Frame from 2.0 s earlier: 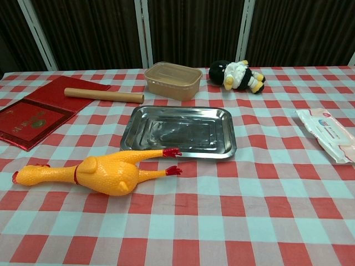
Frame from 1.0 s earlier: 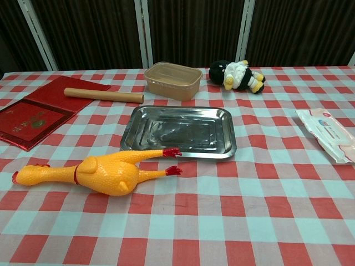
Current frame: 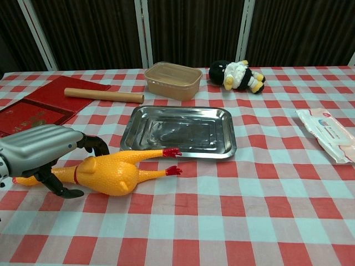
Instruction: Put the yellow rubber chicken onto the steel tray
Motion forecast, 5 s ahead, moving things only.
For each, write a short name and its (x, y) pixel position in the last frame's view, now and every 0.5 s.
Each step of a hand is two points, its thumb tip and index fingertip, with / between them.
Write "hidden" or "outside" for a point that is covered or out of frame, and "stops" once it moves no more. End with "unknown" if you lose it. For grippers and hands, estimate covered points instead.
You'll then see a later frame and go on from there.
yellow rubber chicken: (99, 173) (99, 171) (100, 157) (128, 128) (182, 101) (246, 87) (280, 96) (303, 99) (310, 104) (318, 110) (317, 111)
left robot hand: (83, 193)/(106, 156) (88, 186)/(103, 156) (88, 172)/(100, 139) (113, 143)/(128, 106) (166, 113)/(186, 76) (233, 100)/(255, 62) (265, 110)/(285, 71) (284, 115)/(301, 75) (289, 120)/(307, 80) (298, 127)/(316, 87) (297, 129)/(315, 88)
right robot hand: outside outside outside outside outside outside (354, 114)/(326, 57) (354, 127)/(318, 64) (354, 137)/(312, 74) (343, 141)/(321, 79) (339, 135)/(320, 86)

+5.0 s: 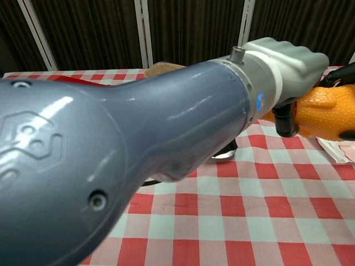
yellow rubber chicken: (317, 111) (316, 114) (314, 113) (313, 111) (314, 114) (313, 112) (314, 114) (313, 112) (313, 110) (314, 109) (309, 110)
right robot hand: (339, 135)/(320, 86) (333, 134)/(321, 86) (332, 132)/(320, 85) (336, 137)/(316, 78) (333, 135)/(319, 84) (331, 130)/(320, 84) (336, 134)/(321, 84) (341, 142)/(315, 79) (338, 135)/(321, 84) (337, 133)/(321, 79) (346, 146)/(318, 72)

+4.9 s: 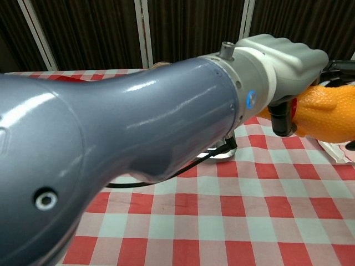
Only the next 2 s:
yellow rubber chicken: (313, 111) (293, 102) (237, 95) (183, 101) (172, 123)
left robot hand: (296, 129)/(315, 86) (278, 119)/(292, 78) (230, 110)/(238, 72) (182, 113)/(185, 82) (171, 129)/(178, 86)

